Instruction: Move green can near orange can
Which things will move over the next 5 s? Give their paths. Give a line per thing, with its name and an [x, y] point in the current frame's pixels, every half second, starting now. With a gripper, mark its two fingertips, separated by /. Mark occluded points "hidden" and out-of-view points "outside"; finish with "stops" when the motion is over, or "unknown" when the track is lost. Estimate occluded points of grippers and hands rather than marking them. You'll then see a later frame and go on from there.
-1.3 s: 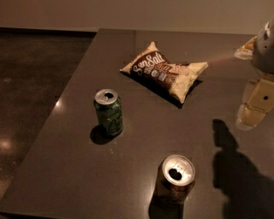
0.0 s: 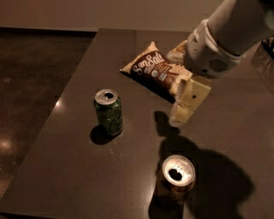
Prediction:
green soda can: [109, 113] [109, 113] [109, 113] [109, 113] [109, 113] [125, 104] [147, 102] [169, 104] [185, 111] [189, 126] [188, 138]
robot gripper: [175, 124]/[168, 57] [138, 128]/[133, 66] [115, 134]/[110, 73] [102, 134]/[99, 82] [98, 122]/[97, 95] [115, 112]/[114, 87] [138, 108]/[136, 84] [163, 109]/[158, 85] [183, 118]/[171, 92] [191, 136]/[176, 108] [191, 152]/[172, 122]

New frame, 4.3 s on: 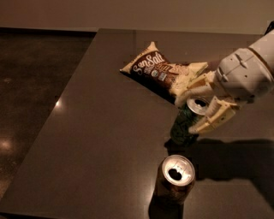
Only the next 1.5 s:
green soda can: [190, 121] [188, 134] [186, 140] [183, 143]
robot gripper: [191, 130]/[177, 104] [191, 147]/[173, 117] [191, 154]/[169, 124] [189, 157]/[165, 128]

